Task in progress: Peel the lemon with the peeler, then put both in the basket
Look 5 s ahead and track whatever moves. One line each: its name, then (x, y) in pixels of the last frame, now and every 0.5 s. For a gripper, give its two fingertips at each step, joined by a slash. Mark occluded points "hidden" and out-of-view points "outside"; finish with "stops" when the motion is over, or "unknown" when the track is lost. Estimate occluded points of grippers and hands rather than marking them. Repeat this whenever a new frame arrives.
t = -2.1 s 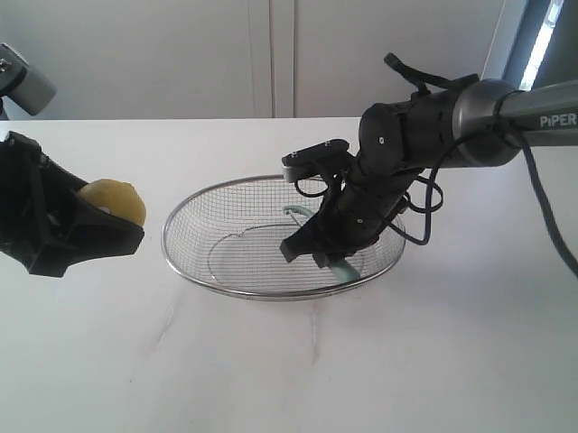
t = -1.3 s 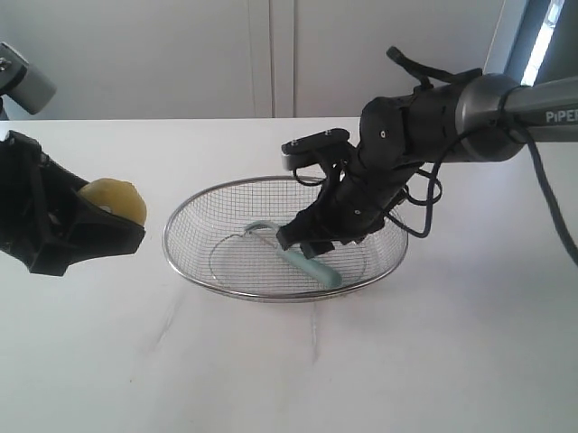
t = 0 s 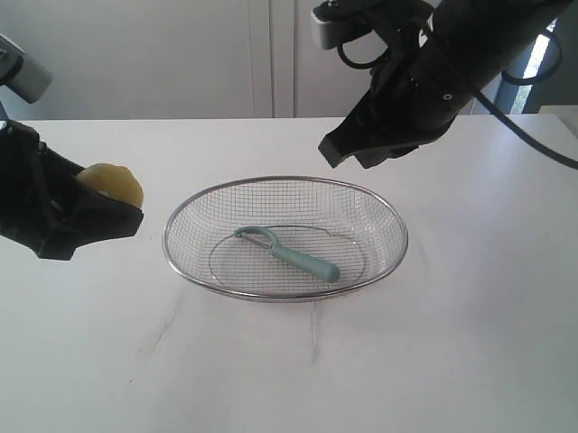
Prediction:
yellow lemon: (108, 190) (145, 177) (182, 163) (219, 149) (222, 175) (226, 201) (230, 226) (237, 235) (244, 245) stops
robot's left gripper: (101, 191)/(141, 218) (102, 150)/(146, 170) (182, 62)/(224, 82) (205, 150)/(239, 181) (209, 150)/(243, 180) (219, 190)/(251, 218) (221, 223)/(251, 250) (222, 220)/(253, 247) (219, 213)/(249, 240) (208, 170)/(210, 172) (205, 167)/(208, 169)

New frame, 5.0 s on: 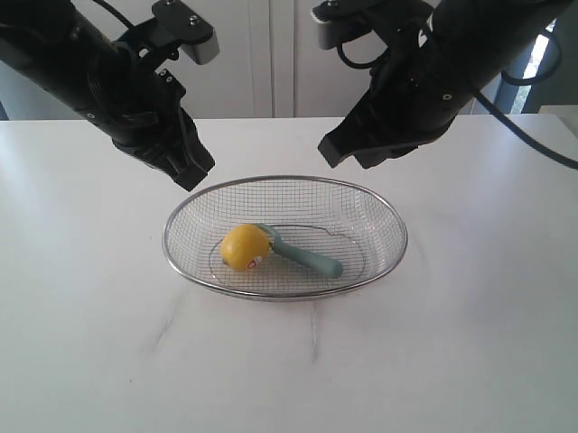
robot's left gripper: (205, 167)/(208, 169) (204, 165)/(206, 167) (166, 77)/(169, 79) outside outside outside outside outside outside outside outside

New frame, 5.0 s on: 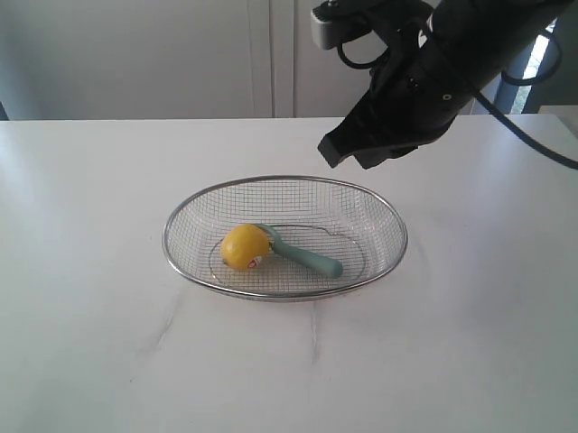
robot's right gripper: (362, 159)/(362, 159) (362, 159)/(362, 159) (362, 159)/(362, 159) (364, 154)/(365, 154) (443, 20)/(443, 19) outside outside outside outside outside outside

